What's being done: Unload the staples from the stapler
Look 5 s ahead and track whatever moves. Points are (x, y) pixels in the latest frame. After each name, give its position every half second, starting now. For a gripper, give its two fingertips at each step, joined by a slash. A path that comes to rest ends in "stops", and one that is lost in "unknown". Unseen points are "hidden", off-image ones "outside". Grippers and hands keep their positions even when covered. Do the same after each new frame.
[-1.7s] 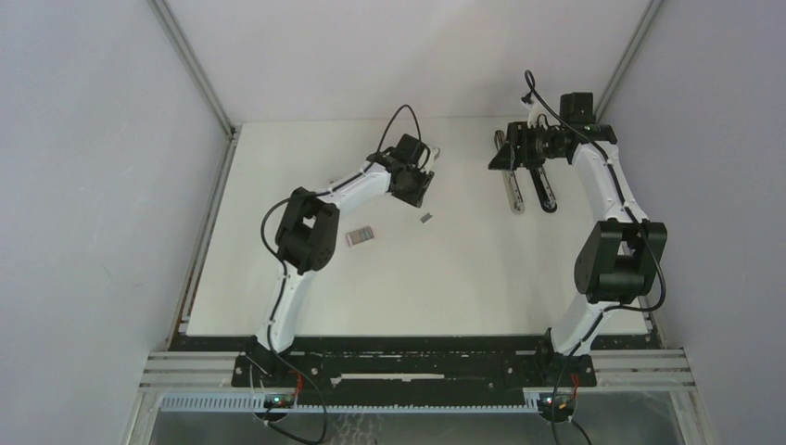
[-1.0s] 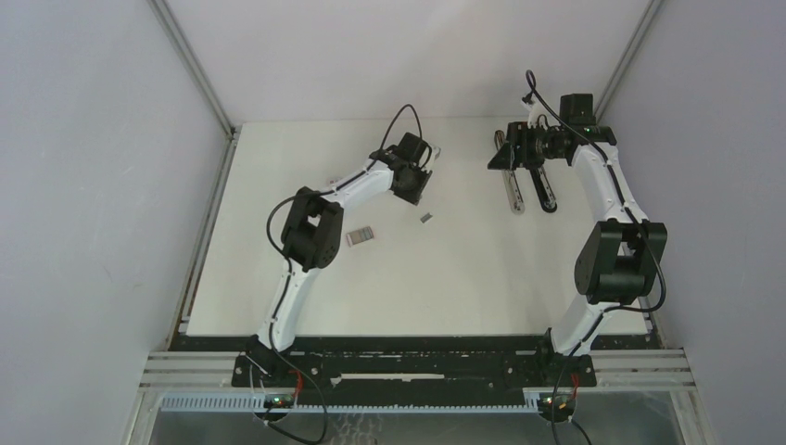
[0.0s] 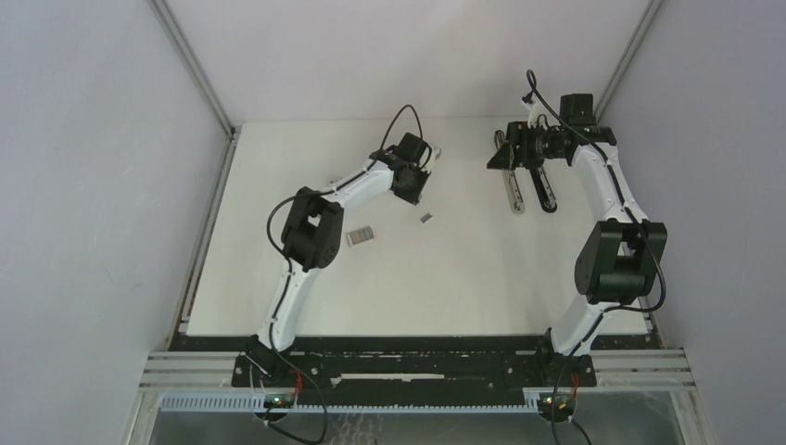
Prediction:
robot's left gripper: (416, 202)/(417, 203) (418, 193)/(420, 193) (421, 202)/(423, 201) (423, 205)/(424, 205) (421, 205)/(423, 204) (419, 203)/(422, 202) (414, 201)/(422, 197) (396, 196)/(412, 194) (378, 184)/(403, 190) (319, 189)/(346, 195) (305, 202)/(332, 211)
robot's right gripper: (489, 165)/(504, 164) (488, 166)/(504, 165) (485, 167)/(504, 166) (482, 168)/(504, 166) (481, 168)/(503, 166) (480, 168)/(501, 167) (478, 169)/(499, 168) (476, 172)/(498, 169) (447, 191)/(470, 183) (417, 206)/(442, 201) (408, 215)/(429, 210)

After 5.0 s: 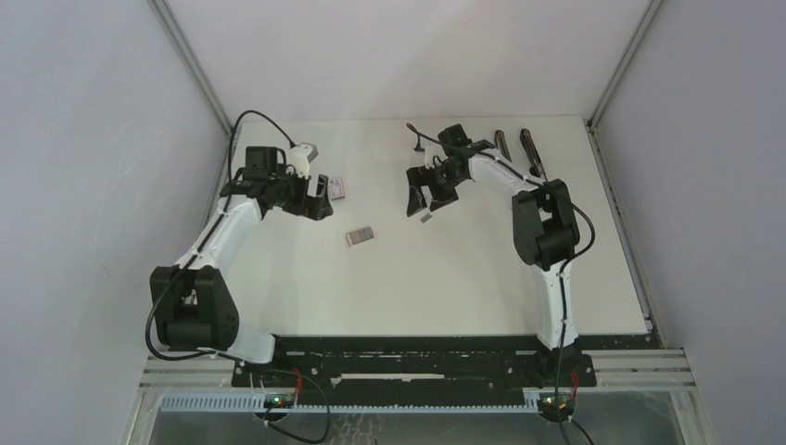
robot's right gripper: (408, 215)/(429, 210) (405, 221)/(426, 216) (407, 222)/(428, 218) (411, 223)/(432, 220) (423, 219)/(446, 216) (416, 222)/(437, 218) (425, 219)/(443, 214) (433, 218)/(448, 214) stops

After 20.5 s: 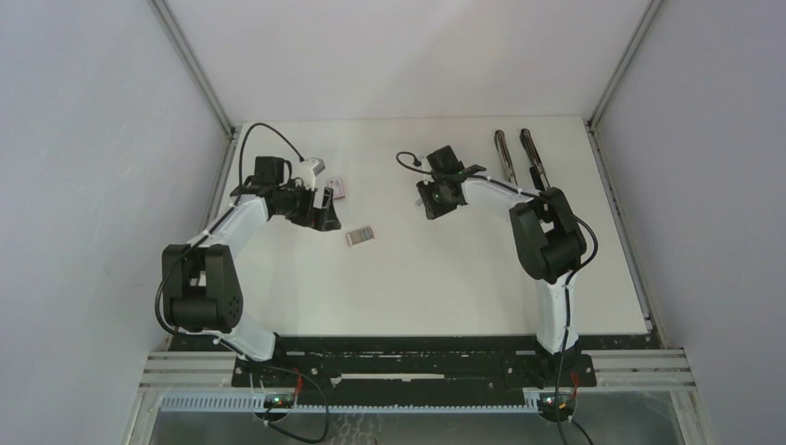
robot's right gripper: (430, 216)/(437, 213) (429, 212)/(434, 210) (430, 214)/(434, 212) (432, 213)/(434, 212) (431, 213)/(433, 213) (430, 213)/(434, 212) (429, 213)/(434, 211) (431, 213)/(436, 212) (432, 213)/(437, 212) (435, 210)/(440, 208) (444, 207)/(448, 205)

